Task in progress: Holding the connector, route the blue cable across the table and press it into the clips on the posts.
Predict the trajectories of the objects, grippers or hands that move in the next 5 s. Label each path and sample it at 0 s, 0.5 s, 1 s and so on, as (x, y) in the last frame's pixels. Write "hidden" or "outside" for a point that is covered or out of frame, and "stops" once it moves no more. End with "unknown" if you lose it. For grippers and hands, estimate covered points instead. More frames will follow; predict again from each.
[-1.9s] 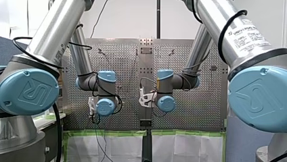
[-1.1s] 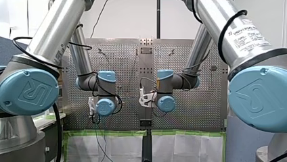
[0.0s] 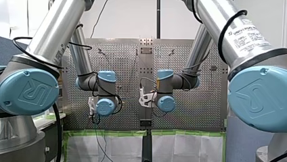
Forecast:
thin blue cable: (105, 131) (105, 131) (105, 131) (104, 129) (103, 127) (102, 125) (101, 122) (100, 119) (99, 116) (98, 114) (98, 113)
robot's left gripper: (117, 98) (117, 98) (116, 98) (111, 94) (111, 91) (108, 80) (99, 71) (95, 60) (96, 55) (94, 56) (93, 53)
robot's right gripper: (153, 96) (153, 107) (153, 109) (153, 109) (151, 104) (144, 85) (139, 66) (136, 58) (132, 55) (127, 55) (126, 53)

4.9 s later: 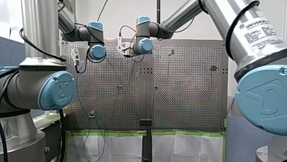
robot's left gripper: (92, 53) (93, 51) (92, 53) (91, 52) (90, 49) (90, 54) (89, 56) (90, 58) (90, 59) (92, 59) (93, 53)

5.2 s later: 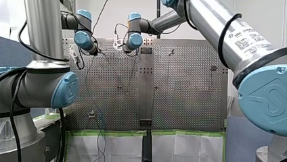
robot's left gripper: (95, 50) (99, 49) (104, 47) (108, 50) (108, 54) (108, 54) (106, 59) (106, 66) (107, 75) (108, 84) (109, 87)
robot's right gripper: (126, 50) (126, 50) (127, 50) (127, 50) (126, 51) (126, 51) (126, 53) (125, 63) (127, 74) (127, 80) (129, 85)

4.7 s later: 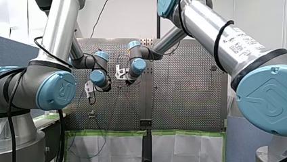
robot's right gripper: (127, 82) (129, 86) (131, 87) (133, 88) (135, 89) (137, 86) stops

